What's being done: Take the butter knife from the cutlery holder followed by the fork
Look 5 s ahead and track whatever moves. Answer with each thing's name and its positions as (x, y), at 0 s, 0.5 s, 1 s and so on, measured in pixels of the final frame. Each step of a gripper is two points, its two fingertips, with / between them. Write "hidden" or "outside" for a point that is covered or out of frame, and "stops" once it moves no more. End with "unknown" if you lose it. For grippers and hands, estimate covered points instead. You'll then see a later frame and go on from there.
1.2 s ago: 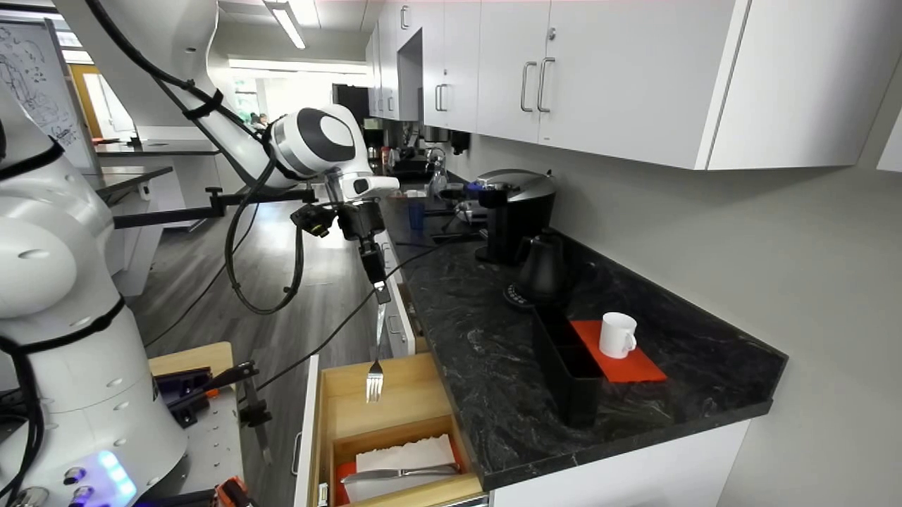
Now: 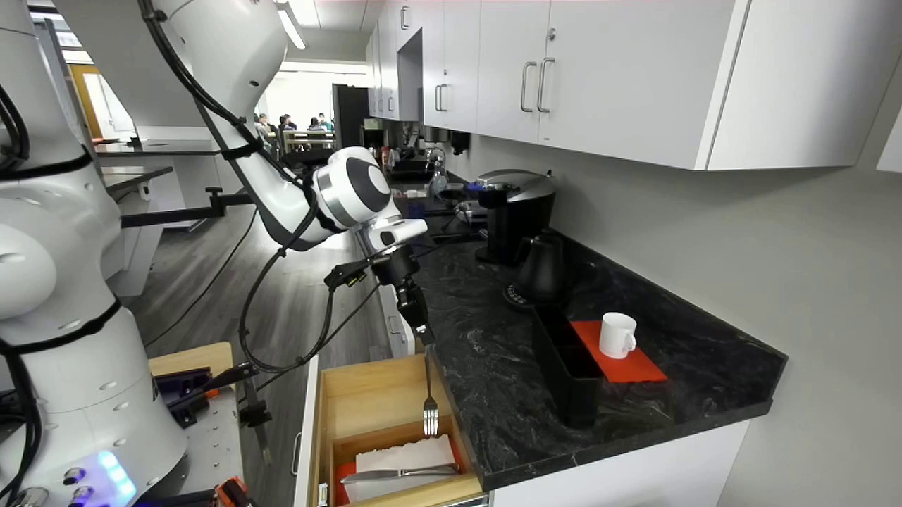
silver fork: (428, 392) (421, 410) (413, 429) (406, 445) (410, 429) (414, 413) (413, 404) (396, 414) (384, 417) (381, 421) (372, 441)
gripper: (430, 341)/(430, 340) (431, 359)/(431, 358) (427, 382)/(427, 381) (411, 406)/(412, 405) (409, 408)/(410, 407) (413, 385)/(414, 384) (416, 357)/(417, 356) (402, 376)/(403, 376) (395, 374)/(396, 374) (395, 377)/(396, 377) (388, 399)/(389, 398)

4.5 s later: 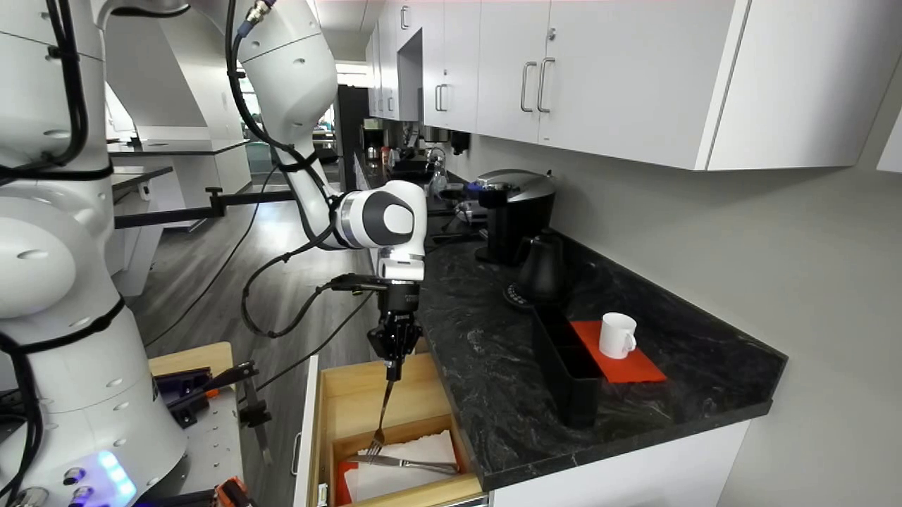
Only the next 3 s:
silver fork: (381, 421) (371, 442) (369, 446) (397, 472) (402, 480) stops
gripper: (395, 378)/(396, 378) (388, 399)/(389, 399) (387, 401)/(388, 401) (380, 402)/(395, 398) (372, 397)/(402, 389) stops

